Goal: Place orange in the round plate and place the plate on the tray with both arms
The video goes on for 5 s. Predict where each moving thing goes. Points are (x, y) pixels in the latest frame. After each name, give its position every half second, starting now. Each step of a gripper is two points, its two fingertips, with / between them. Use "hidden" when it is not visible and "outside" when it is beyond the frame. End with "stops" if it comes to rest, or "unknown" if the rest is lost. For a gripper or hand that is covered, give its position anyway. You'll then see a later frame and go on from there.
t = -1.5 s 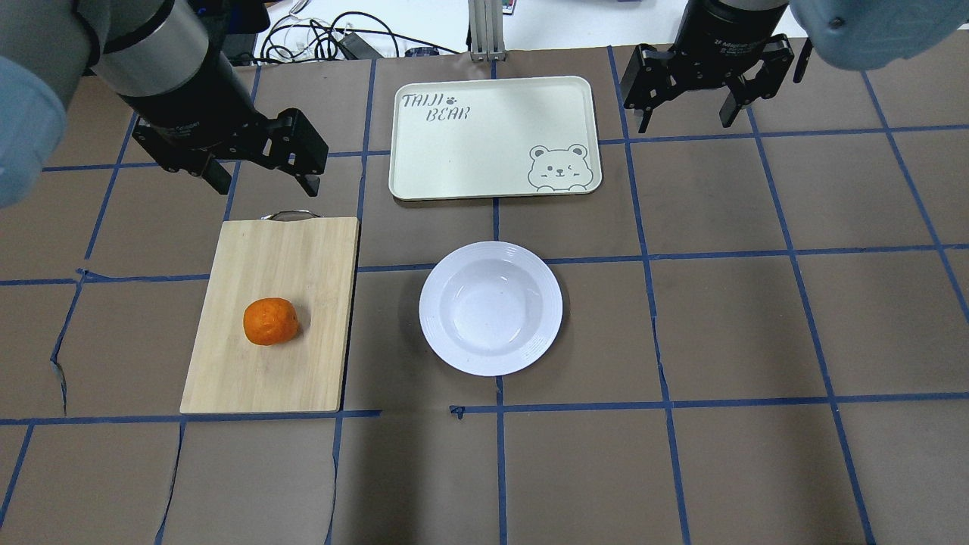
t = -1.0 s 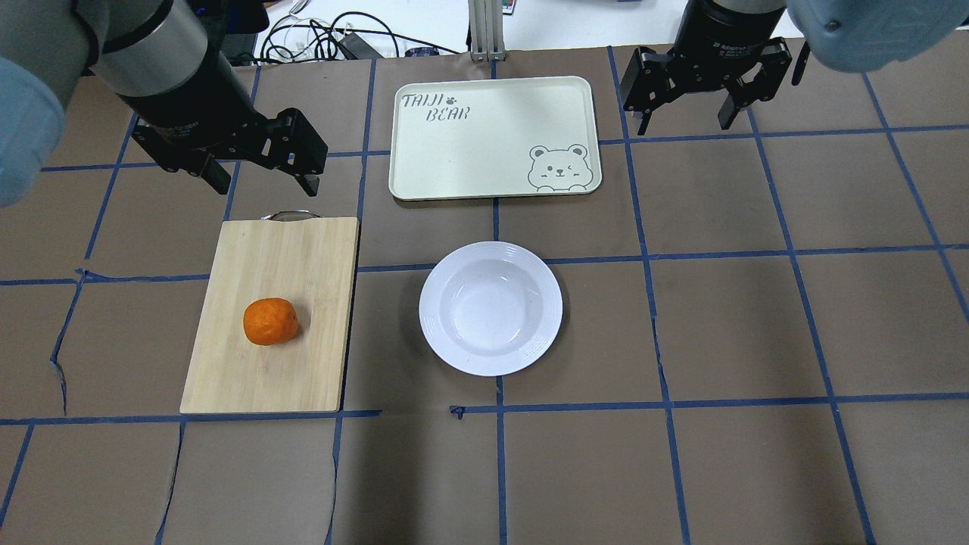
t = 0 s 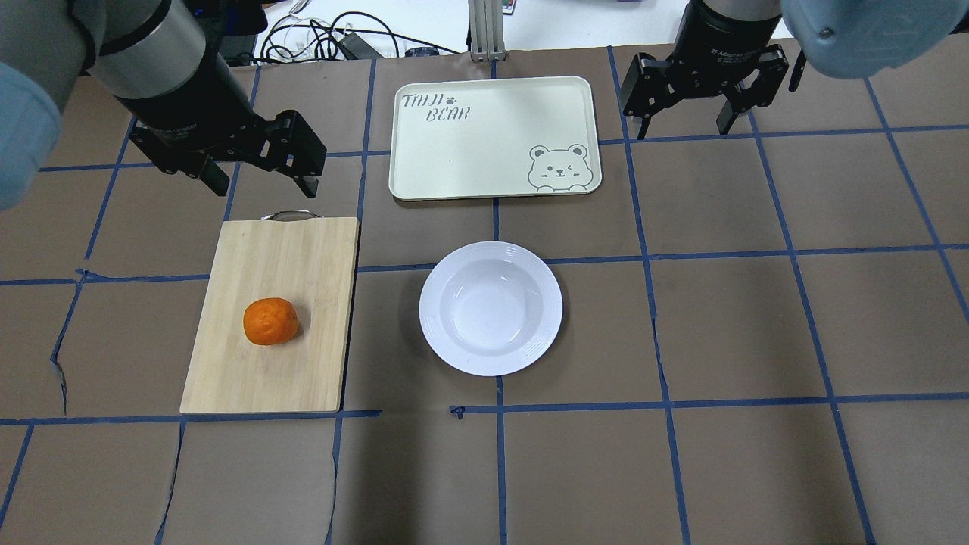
orange: (271, 321) (271, 321) (271, 321) (271, 321) (271, 321) (270, 321) (268, 320) (287, 306) (324, 282) (406, 278) (475, 302)
robot's left gripper: (228, 189)/(310, 189) (223, 195)/(305, 194) (213, 217)/(291, 214) (201, 272)/(268, 265) (222, 294)/(278, 285) (244, 312)/(296, 303) (251, 330)/(301, 321) (254, 309)/(296, 302) (325, 279)/(368, 270) (437, 294)/(480, 284) (472, 314)/(514, 306)

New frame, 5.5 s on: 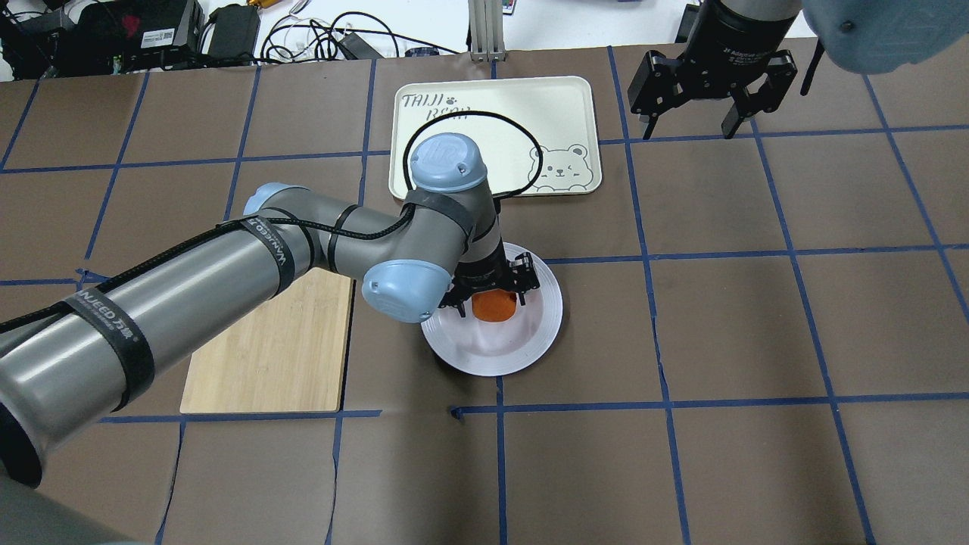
orange: (494, 301) (494, 295) (494, 295) (494, 295) (494, 295) (492, 295) (486, 294) (480, 292) (500, 234) (521, 174) (532, 97)
white round plate: (491, 307) (491, 307) (491, 307) (491, 307) (491, 307) (489, 307) (485, 306) (480, 304) (501, 241) (523, 177) (532, 107)
robot's left gripper: (466, 310)/(520, 298) (422, 254)/(484, 239) (314, 204)/(389, 192) (264, 198)/(342, 187) (249, 180)/(326, 169) stops
robot's right gripper: (648, 134)/(723, 133) (620, 161)/(688, 168) (561, 221)/(612, 237) (536, 257)/(577, 275) (527, 280)/(564, 298) (520, 295)/(553, 315) (521, 305)/(537, 315) (527, 308)/(531, 310) (538, 294)/(541, 297) (568, 230)/(571, 234) (574, 112)/(577, 116)

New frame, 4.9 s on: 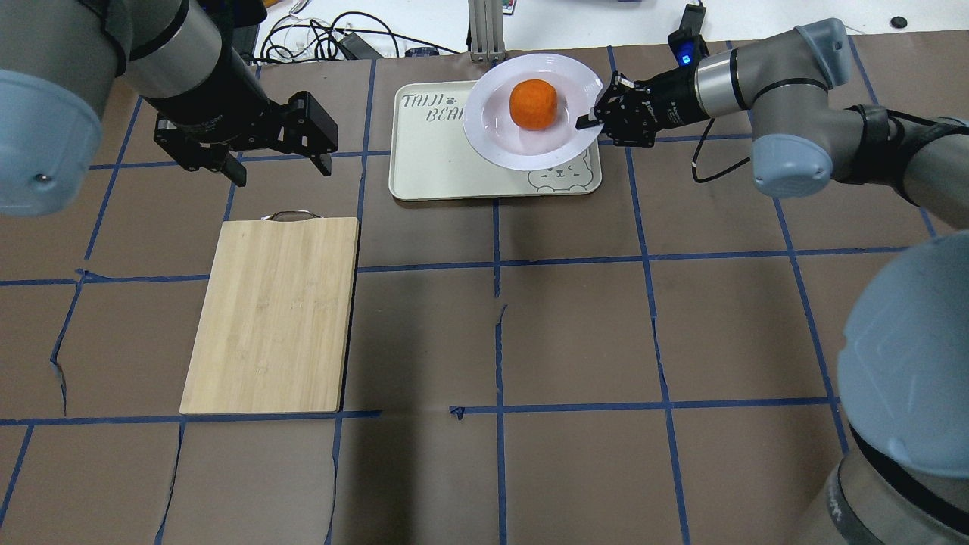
orange: (533, 104) (515, 93) (489, 117) (483, 132) (489, 140) (509, 135) stops
white round plate: (535, 112) (514, 96) (492, 102) (489, 118) (487, 131) stops
robot's right gripper: (578, 122)/(581, 126) (545, 97)/(547, 101) (534, 118)/(536, 122) (533, 131)/(535, 134) (534, 91)/(553, 122) (557, 56)/(593, 98) (630, 96)/(697, 116) (700, 121)/(788, 131) (695, 128)/(785, 135) (697, 116)/(788, 118) (694, 85)/(784, 87)

